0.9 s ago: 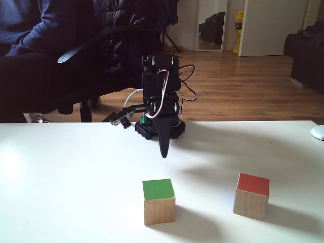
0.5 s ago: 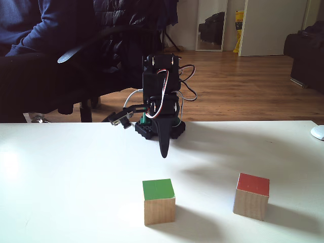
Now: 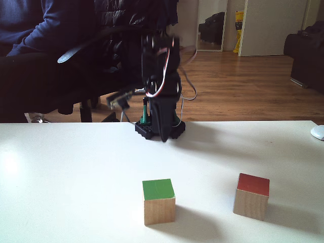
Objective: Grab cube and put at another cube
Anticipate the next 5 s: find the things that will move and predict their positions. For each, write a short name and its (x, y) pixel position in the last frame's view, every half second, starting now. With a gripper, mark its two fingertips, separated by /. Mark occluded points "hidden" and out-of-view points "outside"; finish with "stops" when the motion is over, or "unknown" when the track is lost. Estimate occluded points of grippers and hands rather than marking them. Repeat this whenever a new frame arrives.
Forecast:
green-topped wooden cube: (159, 201) (159, 201) (159, 201) (159, 201) (159, 201) (159, 202) (168, 185) (222, 157) (252, 167) (255, 171) (256, 172)
gripper: (166, 142)/(166, 142) (157, 142)/(160, 147) (149, 162)/(154, 181) (148, 179)/(152, 205) (159, 193)/(166, 225) (161, 202)/(167, 233) (169, 192)/(173, 208) (222, 164)/(235, 173) (250, 168)/(267, 180) (251, 171)/(271, 187) (246, 162)/(274, 186)

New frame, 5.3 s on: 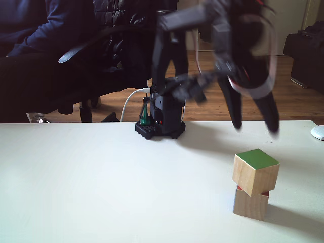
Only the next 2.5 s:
gripper: (239, 125)/(269, 136) (178, 153)/(184, 153) (171, 164)/(172, 160) (171, 159)/(172, 159) stops

